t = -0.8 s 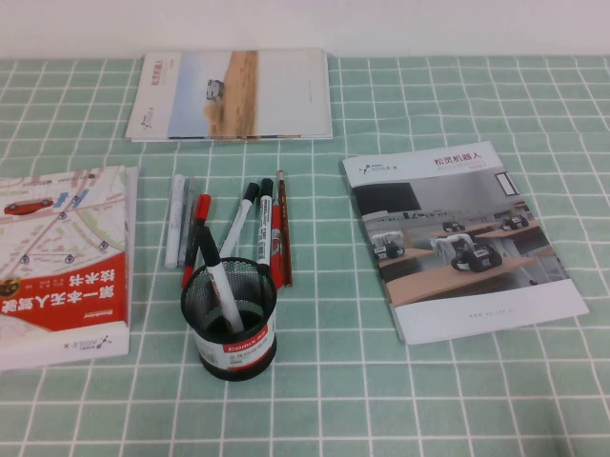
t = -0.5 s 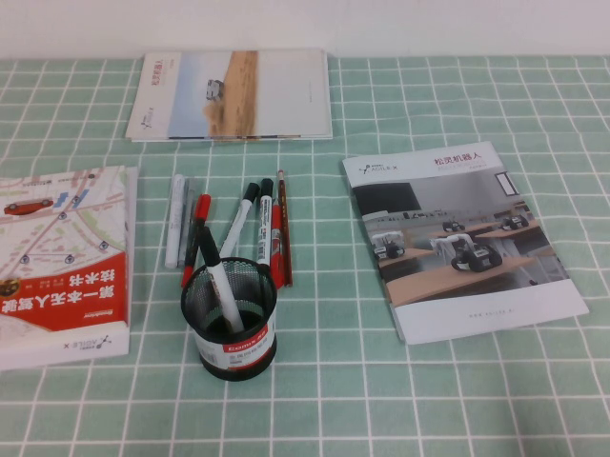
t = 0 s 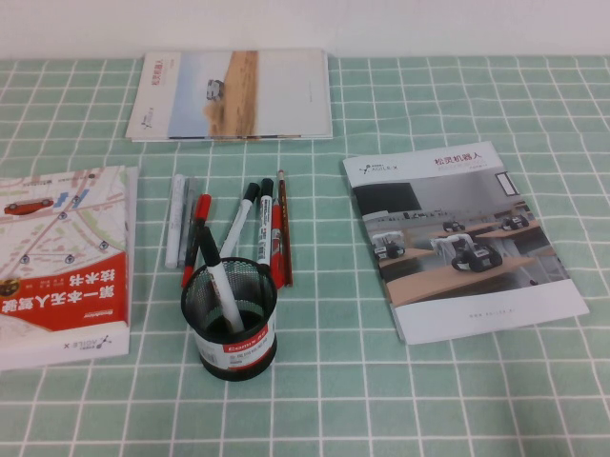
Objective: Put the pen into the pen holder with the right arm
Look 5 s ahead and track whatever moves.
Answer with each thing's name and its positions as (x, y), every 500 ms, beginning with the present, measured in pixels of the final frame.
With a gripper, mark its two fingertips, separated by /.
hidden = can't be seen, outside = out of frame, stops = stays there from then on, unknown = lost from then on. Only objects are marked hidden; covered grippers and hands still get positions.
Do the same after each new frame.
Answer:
red pencil with eraser: (285, 228) (285, 228) (285, 228) (285, 228) (285, 228) (290, 227) (296, 226) (311, 221) (326, 192) (291, 181) (227, 218)
robot's right gripper: outside outside (536, 305)/(536, 305) (348, 233)/(352, 232) (280, 214)/(299, 213) (282, 228)/(300, 225) (299, 234)/(304, 232) (316, 239)/(318, 238) (346, 218)/(348, 217) (296, 205)/(298, 203) (218, 238)/(220, 236)

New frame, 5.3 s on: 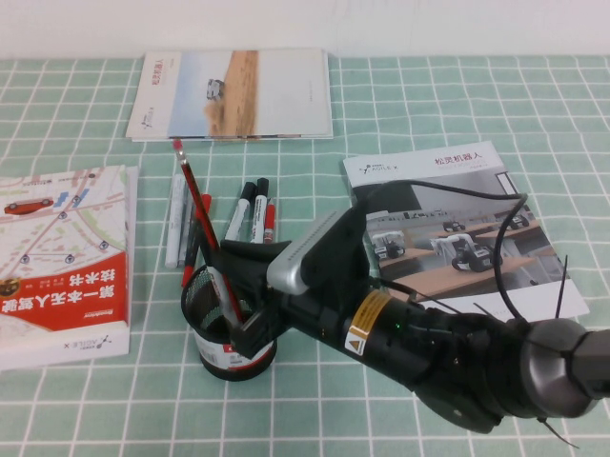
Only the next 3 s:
red pencil with eraser: (210, 235) (199, 270) stops
robot's right gripper: (217, 254)/(221, 251) (223, 278)/(239, 265) (344, 254)/(345, 254) (498, 373)/(498, 373) outside outside outside

